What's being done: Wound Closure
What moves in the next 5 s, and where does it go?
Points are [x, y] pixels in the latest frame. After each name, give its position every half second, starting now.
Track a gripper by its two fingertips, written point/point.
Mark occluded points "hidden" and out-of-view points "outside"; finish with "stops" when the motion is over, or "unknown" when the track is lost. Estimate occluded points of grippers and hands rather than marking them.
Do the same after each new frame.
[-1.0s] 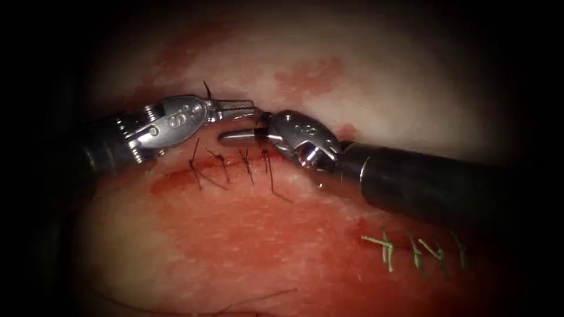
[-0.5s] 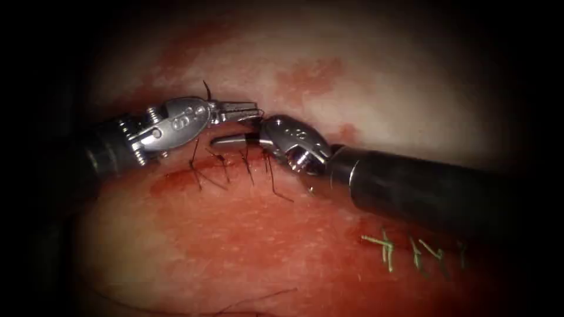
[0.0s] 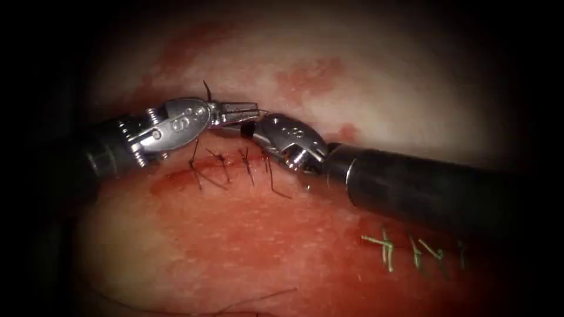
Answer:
long black suture thread: [141, 154] [119, 170] [103, 191] [99, 202] stops
short black thread piece: [274, 188] [273, 187] [273, 187] [273, 187] [273, 187] [273, 187] [273, 187] [273, 187] [270, 182] [266, 176] [265, 174]
left gripper: [257, 106]/[259, 114] [213, 142]/[214, 150] [173, 207]/[174, 215] [188, 226]/[192, 242] [239, 203]/[248, 231] [280, 184]/[292, 221] [282, 181]/[292, 212] [283, 178]/[291, 203] [274, 173]/[280, 189] [264, 167]/[266, 175] [265, 167]/[266, 175]
right gripper: [218, 121]/[212, 129] [246, 121]/[239, 151] [269, 127]/[262, 163] [288, 129]/[282, 166] [308, 128]/[300, 167] [323, 127]/[314, 168] [321, 128]/[312, 169] [319, 128]/[310, 170] [302, 129]/[296, 171] [282, 130]/[280, 173] [259, 132]/[259, 175]

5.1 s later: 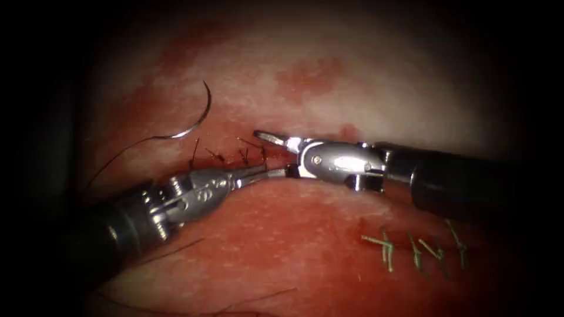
long black suture thread: [99, 204] [99, 204] [99, 204] [99, 204] [99, 204] [100, 199] [101, 193] [103, 186] [107, 179] stops
short black thread piece: [265, 174] [268, 177] [268, 178] [268, 178] [268, 178] [256, 198] [241, 223] [232, 237] stops
left gripper: [265, 167]/[267, 175] [270, 170]/[273, 178] [270, 170]/[273, 178] [270, 171]/[272, 178] [270, 172]/[272, 179] [252, 195]/[256, 211] [230, 223]/[235, 251] [197, 237]/[205, 277] [160, 219]/[171, 267] [158, 172]/[169, 211] [158, 167]/[169, 207]
right gripper: [254, 133]/[255, 175] [235, 131]/[242, 174] [228, 133]/[237, 176] [228, 139]/[233, 168] [229, 147]/[230, 157] [244, 140]/[242, 160] [263, 130]/[258, 166] [277, 125]/[270, 171] [288, 128]/[280, 176] [309, 135]/[302, 185] [315, 137]/[308, 188]

